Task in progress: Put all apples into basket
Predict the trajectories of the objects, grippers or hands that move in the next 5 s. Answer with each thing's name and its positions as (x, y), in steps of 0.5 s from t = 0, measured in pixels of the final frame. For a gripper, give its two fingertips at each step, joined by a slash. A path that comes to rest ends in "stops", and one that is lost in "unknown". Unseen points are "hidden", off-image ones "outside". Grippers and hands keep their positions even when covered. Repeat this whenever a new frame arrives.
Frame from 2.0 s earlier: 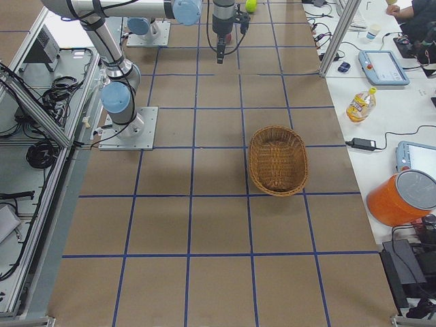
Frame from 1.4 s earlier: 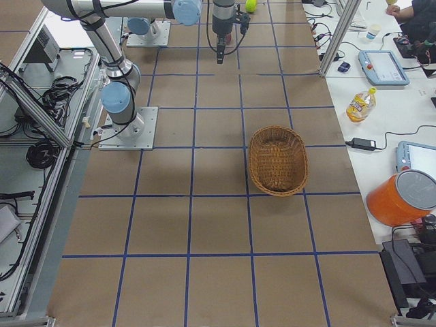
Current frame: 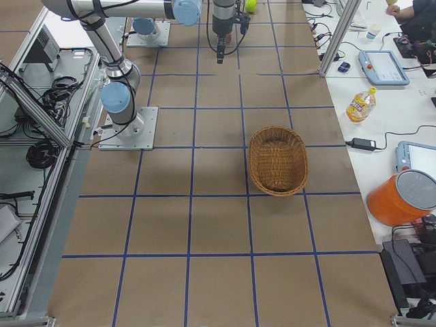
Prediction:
red apple: (227, 37) (229, 37) (232, 37) (235, 43) (238, 56) (241, 70) stops
robot's left gripper: (220, 24)/(221, 32) (222, 29)/(223, 37) (226, 29)/(227, 35) (236, 38)/(238, 43) (238, 60)/(241, 66) (242, 54)/(244, 62) (248, 14)/(250, 21) outside/(236, 1) outside/(225, 0) outside/(227, 4) (225, 5)/(227, 10)
robot's right gripper: (221, 49)/(220, 63) (221, 49)/(220, 63) (221, 49)/(220, 63) (221, 49)/(220, 63) (221, 49)/(220, 63) (222, 51)/(221, 65) (232, 56)/(231, 70) (240, 53)/(239, 66) (241, 54)/(239, 66) (242, 59)/(241, 70) (243, 62)/(242, 74)

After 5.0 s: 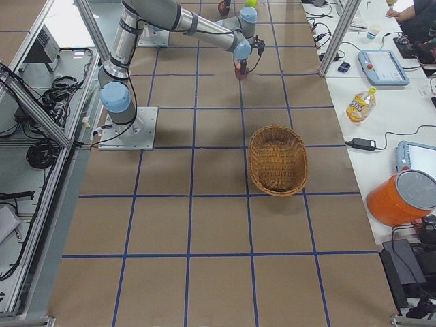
red apple: (241, 70) (244, 69) (248, 78) (258, 108) (267, 138) (272, 160) (275, 173) (277, 174) stops
dark red apple: (223, 8) (224, 5) (227, 10) (235, 29) (244, 49) (245, 62) (245, 68) stops
robot's left gripper: (225, 5)/(227, 11) (224, 4)/(224, 10) (229, 3)/(229, 9) (239, 26)/(239, 32) (245, 47)/(247, 54) (244, 62)/(246, 69) (256, 45)/(259, 52) (263, 4)/(266, 10) outside outside outside/(249, 5)
robot's right gripper: (243, 63)/(242, 74) (244, 65)/(243, 74) (254, 63)/(252, 72) (266, 82)/(265, 93) (271, 127)/(272, 140) (276, 159)/(279, 173) (278, 165)/(281, 178) (278, 159)/(281, 176) (268, 108)/(271, 124) (255, 62)/(255, 76) (249, 53)/(247, 66)

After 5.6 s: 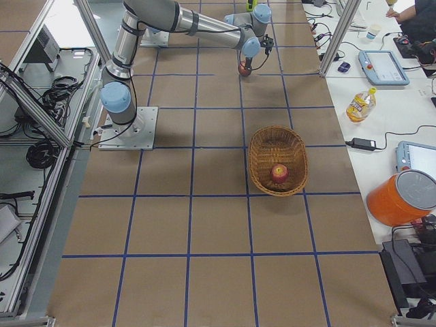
dark red apple: (245, 68) (246, 68) (247, 67) (252, 79) (262, 104) (271, 130) (277, 147) (275, 151) (274, 156) stops
green apple: (251, 5) (251, 8) (252, 11) (251, 21) (248, 39) (245, 57) (243, 67) stops
robot's left gripper: (252, 3)/(250, 8) (251, 2)/(251, 6) (251, 12)/(253, 16) (254, 25)/(257, 30) (250, 48)/(252, 54) (244, 57)/(246, 65) (243, 57)/(246, 66) (250, 29)/(253, 37) outside outside outside
robot's right gripper: (248, 56)/(246, 68) (246, 60)/(244, 73) (246, 63)/(243, 73) (256, 61)/(253, 72) (270, 90)/(268, 101) (276, 125)/(277, 138) (277, 143)/(278, 156) (274, 148)/(275, 162) (271, 144)/(274, 160) (269, 96)/(271, 112) (259, 60)/(258, 74)

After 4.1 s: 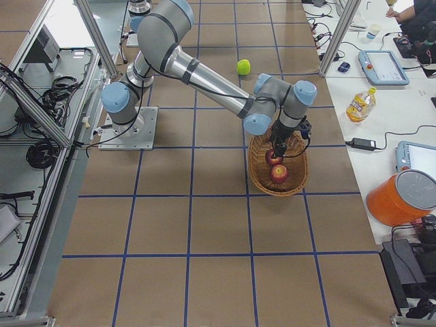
green apple: (243, 67) (243, 67) (243, 67) (243, 67) (243, 67) (246, 67) (252, 66) (262, 84) (272, 113) (272, 123) (271, 134)
robot's right gripper: (271, 141)/(273, 157) (268, 88)/(270, 104) (258, 59)/(257, 73) (250, 56)/(249, 68) (244, 55)/(243, 67) (243, 60)/(243, 72) (249, 62)/(249, 73) (267, 74)/(265, 85) (275, 110)/(273, 123) (272, 125)/(271, 139) (274, 132)/(273, 145)

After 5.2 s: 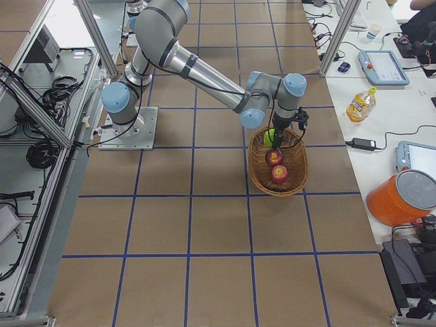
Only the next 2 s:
robot's right gripper: (274, 133)/(274, 147) (270, 123)/(270, 139) (247, 82)/(245, 98) (234, 61)/(230, 76) (231, 53)/(228, 67)

